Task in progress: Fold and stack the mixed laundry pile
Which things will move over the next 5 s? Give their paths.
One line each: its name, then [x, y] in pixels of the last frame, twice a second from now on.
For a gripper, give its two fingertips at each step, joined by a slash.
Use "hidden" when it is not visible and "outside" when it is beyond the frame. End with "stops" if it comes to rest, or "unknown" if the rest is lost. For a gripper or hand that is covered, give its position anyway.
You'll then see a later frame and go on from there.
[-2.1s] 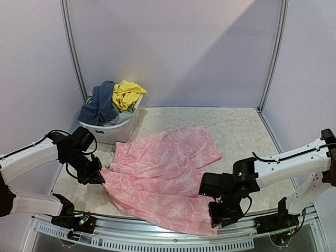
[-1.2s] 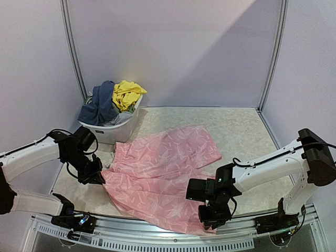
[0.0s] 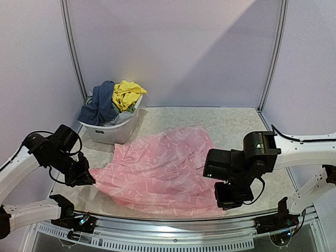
pink patterned shorts: [166, 174] [173, 160] [184, 114] [189, 130] [188, 170] [187, 168] [186, 163] [181, 159] [177, 158] [174, 158] [172, 158]
robot's left gripper: [95, 183]/[95, 182] [104, 155]/[105, 155] [136, 84]/[137, 84] [118, 125]/[118, 124] [109, 175]/[110, 174] [111, 171]/[111, 170] [117, 161]/[117, 160] [116, 156]/[117, 155] [117, 151]/[117, 151] [113, 156]/[119, 149] [98, 146]/[113, 132]
robot's right gripper: [224, 208]/[224, 208] [228, 140]/[228, 140] [246, 63]/[246, 63] [273, 102]/[273, 102] [264, 161]/[264, 161] [259, 149]/[259, 149] [246, 126]/[246, 126] [230, 119]/[230, 119] [222, 120]/[222, 120] [218, 122]/[219, 123] [214, 108]/[223, 113]

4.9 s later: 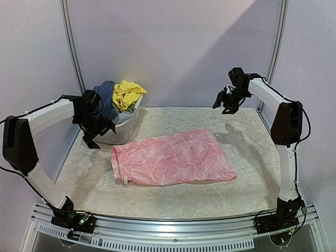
pink patterned shorts: [172, 158] [172, 158] [172, 158] [175, 158] [177, 158] [177, 159] [175, 161] [174, 162] [176, 163] stops
robot's left gripper: [100, 147]/[115, 133] [96, 163]/[111, 152] [111, 173]/[124, 161] [118, 177]/[129, 167] [128, 174]/[130, 172] [123, 158]/[124, 157] [117, 150]/[118, 150] [122, 146]/[123, 145] [139, 142]/[141, 142] [148, 139]/[150, 138] [166, 141]/[168, 141]
robot's right gripper: [214, 108]/[223, 113] [217, 118]/[227, 122] [218, 133]/[232, 138] [224, 134]/[241, 141] [228, 136]/[246, 143] [213, 143]/[227, 147] [161, 152]/[169, 152] [150, 169]/[152, 169] [146, 172]/[147, 172] [164, 156]/[165, 157] [210, 152]/[212, 152]

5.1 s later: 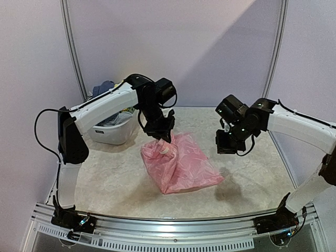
pink patterned shorts: [179, 165] [182, 166] [184, 167] [185, 166] [185, 166] [185, 166] [186, 164] [187, 160] stops
robot's left gripper: [168, 143]/[170, 143] [182, 151]/[184, 151] [190, 154]/[203, 151] [191, 144]/[208, 135] [167, 150]/[173, 148] [178, 157]/[183, 156] [186, 154]/[191, 153] [186, 149]/[191, 147] [183, 135]/[195, 130] [146, 123]/[166, 118] [110, 150]/[130, 145]
robot's right gripper: [218, 152]/[220, 152] [237, 162]/[239, 163] [237, 162]/[239, 163] [226, 153]/[230, 153] [195, 148]/[199, 149] [190, 161]/[191, 161] [197, 172]/[197, 172] [200, 177]/[200, 177] [194, 142]/[201, 143] [206, 132]/[224, 136] [204, 152]/[221, 151]

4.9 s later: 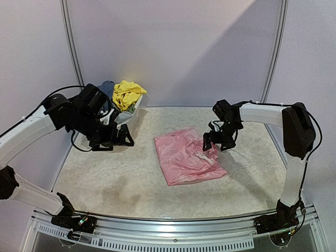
pink patterned shorts: [187, 157] [184, 158] [190, 152] [196, 145] [211, 137] [229, 130] [235, 128] stops
robot's left gripper: [113, 149]/[133, 144] [106, 152]/[126, 146] [106, 153]/[126, 146] [106, 153]/[126, 147] [107, 155]/[127, 148] [109, 157]/[130, 150] [109, 160]/[130, 153] [112, 162]/[134, 155] [94, 145]/[116, 138] [72, 125]/[93, 118] [66, 99]/[89, 92]
robot's right gripper: [204, 150]/[221, 150] [201, 154]/[211, 155] [203, 155]/[203, 155] [212, 145]/[212, 145] [237, 132]/[238, 132] [258, 125]/[259, 125] [259, 123]/[261, 124] [261, 111]/[266, 113] [253, 84]/[265, 90] [244, 79]/[261, 88] [262, 96]/[276, 110]

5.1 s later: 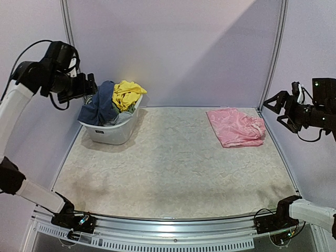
navy blue garment: [99, 106] [99, 106] [99, 106] [99, 106] [101, 94] [103, 74] [118, 76] [151, 118] [184, 158] stops
robot's left gripper: [75, 96]/[97, 89] [89, 100]/[100, 94] [94, 94]/[101, 89] [101, 93]/[102, 92] [104, 84]/[104, 84] [96, 42]/[96, 42] [110, 34]/[110, 34] [179, 88]/[179, 88] [190, 127]/[210, 120] [138, 132]/[155, 128] [131, 129]/[147, 126]
robot's right gripper: [264, 103]/[277, 118] [275, 119]/[287, 136] [271, 120]/[284, 138] [269, 114]/[282, 131] [265, 113]/[279, 129] [261, 109]/[274, 125] [253, 106]/[266, 122] [252, 106]/[265, 121] [256, 110]/[269, 125] [236, 135]/[252, 143] [205, 163]/[223, 161]

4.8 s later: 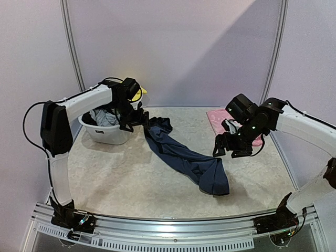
navy blue garment: [185, 159] [185, 159] [185, 159] [185, 159] [185, 159] [186, 158] [190, 158] [204, 161] [211, 161] stops
robot's left gripper: [133, 131]/[149, 128] [124, 126]/[139, 122] [120, 124]/[136, 120] [115, 130]/[131, 126] [111, 134]/[127, 130] [110, 136]/[125, 132] [112, 128]/[128, 126] [135, 129]/[149, 128] [152, 123]/[164, 122] [152, 123]/[164, 122] [161, 128]/[161, 128]
robot's right gripper: [213, 156]/[231, 157] [202, 173]/[217, 170] [206, 183]/[217, 180] [210, 192]/[220, 189] [214, 194]/[221, 191] [219, 191]/[219, 191] [245, 154]/[245, 154] [265, 156]/[265, 156] [267, 159]/[267, 159] [263, 162]/[263, 162] [261, 158]/[261, 158]

